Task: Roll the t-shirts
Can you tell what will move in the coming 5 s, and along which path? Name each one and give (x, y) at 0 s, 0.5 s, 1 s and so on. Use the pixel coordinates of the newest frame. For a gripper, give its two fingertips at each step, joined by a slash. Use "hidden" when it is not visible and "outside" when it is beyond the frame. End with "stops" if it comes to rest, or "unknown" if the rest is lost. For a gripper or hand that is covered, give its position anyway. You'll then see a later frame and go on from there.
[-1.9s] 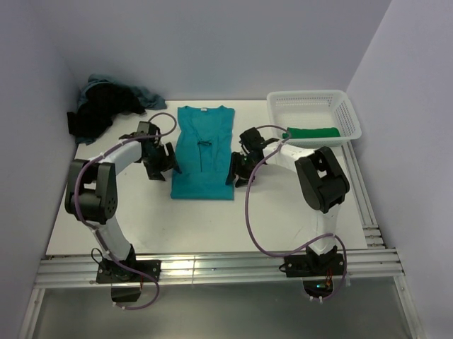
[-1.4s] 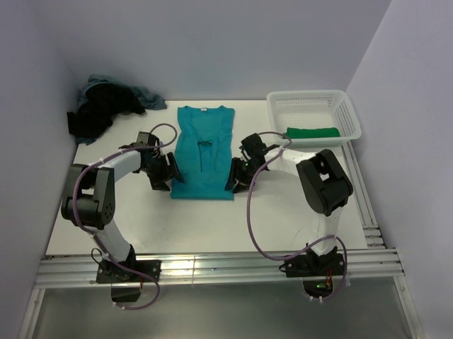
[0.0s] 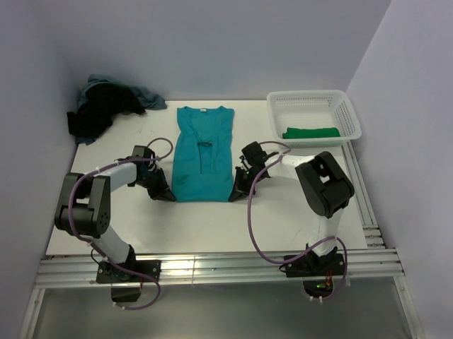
teal t-shirt: (204, 155) (205, 160) (204, 164) (203, 159) (202, 154) (203, 161) (204, 168) (204, 169) (203, 167) (203, 165) (203, 158)
robot's left gripper: (175, 199)/(175, 199) (179, 207)/(179, 207) (178, 207)/(178, 207) (177, 192)/(177, 192) (175, 180)/(175, 180) (175, 195)/(175, 195) (178, 215)/(178, 215) (179, 214)/(179, 214) (180, 208)/(180, 208) (179, 203)/(179, 203) (181, 187)/(181, 187)
robot's right gripper: (230, 200)/(230, 200) (234, 205)/(234, 205) (238, 205)/(238, 205) (234, 191)/(234, 191) (230, 179)/(230, 179) (234, 193)/(234, 193) (239, 210)/(239, 210) (239, 209)/(239, 209) (238, 202)/(238, 202) (237, 196)/(237, 196) (230, 176)/(230, 176)

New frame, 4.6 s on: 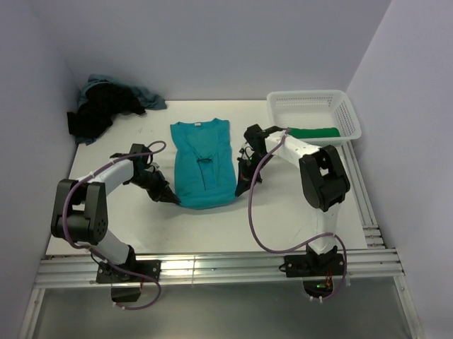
teal t-shirt: (203, 165) (203, 157) (205, 149) (205, 145) (205, 145) (205, 145) (205, 146) (210, 160) (213, 173) (208, 167) (204, 155)
robot's left gripper: (180, 201)/(180, 201) (181, 182)/(181, 182) (180, 166)/(181, 164) (174, 149)/(178, 135) (175, 155)/(185, 145) (174, 174)/(185, 167) (175, 173)/(186, 167) (185, 175)/(185, 175) (185, 200)/(185, 200) (174, 189)/(175, 189) (159, 164)/(171, 158)
robot's right gripper: (237, 195)/(237, 195) (228, 171)/(228, 171) (229, 159)/(229, 159) (227, 137)/(234, 145) (225, 151)/(237, 157) (230, 166)/(238, 169) (230, 165)/(237, 167) (233, 175)/(233, 175) (240, 199)/(251, 202) (237, 191)/(248, 191) (203, 182)/(213, 176)

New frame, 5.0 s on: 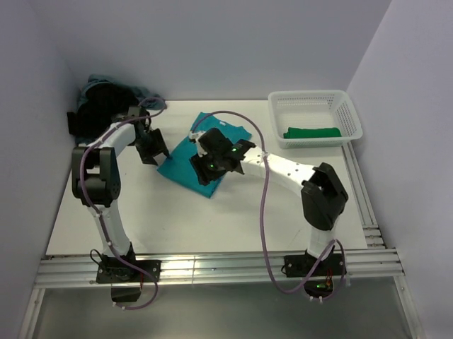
teal t-shirt: (204, 155) (204, 155) (204, 155) (204, 155) (204, 163) (198, 182) (200, 180) (202, 177) (204, 175) stops
robot's left gripper: (158, 164)/(170, 157) (136, 168)/(144, 157) (141, 178)/(149, 166) (139, 177)/(146, 165) (143, 185)/(151, 173) (147, 192)/(154, 179) (145, 188)/(153, 175) (155, 194)/(162, 182) (159, 195)/(167, 183) (162, 192)/(167, 179) (165, 191)/(169, 177)
robot's right gripper: (200, 182)/(211, 175) (185, 185)/(194, 175) (179, 184)/(188, 174) (184, 182)/(185, 180) (186, 193)/(186, 192) (178, 209)/(179, 209) (184, 205)/(185, 205) (183, 203)/(184, 203) (182, 197)/(183, 198) stops

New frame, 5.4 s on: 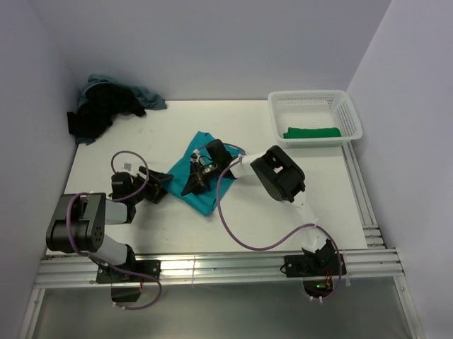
robot's left gripper: (169, 188)/(172, 176) (169, 184)/(172, 175) (172, 179)/(173, 179) (171, 179)/(171, 178) (171, 178)/(171, 177) (171, 178)/(171, 178) (171, 177)/(171, 177) (171, 178)/(171, 177) (171, 179)/(171, 179) (170, 183)/(170, 183) (169, 184)/(169, 184)
robot's right gripper: (183, 195)/(183, 196) (183, 195)/(183, 196) (182, 194)/(186, 197) (187, 196)/(195, 200) (191, 196)/(201, 196) (189, 204)/(200, 200) (185, 206)/(196, 199) (190, 204)/(200, 197) (194, 209)/(194, 209) (192, 211)/(200, 207) (175, 201)/(189, 189)

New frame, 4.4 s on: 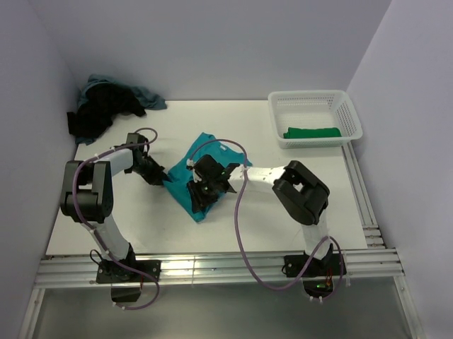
robot's left gripper: (170, 183)/(170, 183) (169, 184)/(169, 184) (170, 185)/(170, 185) (171, 186)/(171, 185) (171, 186)/(172, 186) (168, 191)/(178, 180) (165, 181)/(176, 164) (166, 189)/(175, 173) (173, 188)/(182, 174) (176, 180)/(181, 173) (180, 175)/(180, 175)
robot's right gripper: (194, 211)/(199, 209) (178, 201)/(191, 189) (175, 209)/(186, 194) (178, 201)/(186, 191) (183, 200)/(184, 198) (185, 198)/(185, 198) (186, 196)/(186, 196) (188, 195)/(188, 195) stops

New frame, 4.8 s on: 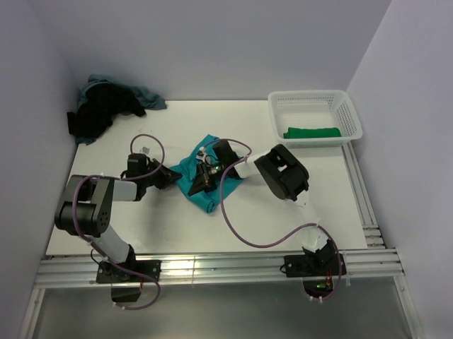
teal t-shirt: (208, 174) (209, 174) (210, 175) (211, 175) (214, 177) (214, 178) (216, 179) (216, 180) stops
robot's left gripper: (180, 175)/(180, 175) (179, 176)/(179, 176) (178, 177)/(178, 177) (178, 175)/(178, 175) (180, 176)/(180, 176) (182, 177)/(182, 177) (183, 181)/(183, 181) (183, 182)/(183, 182) (181, 189)/(188, 177) (177, 178)/(187, 162) (177, 181)/(188, 168)
robot's right gripper: (189, 195)/(190, 196) (191, 197)/(195, 199) (197, 209)/(202, 209) (206, 218)/(219, 216) (185, 179)/(200, 170) (182, 196)/(195, 184) (182, 201)/(194, 188) (191, 196)/(195, 191) (195, 198)/(195, 198) stops

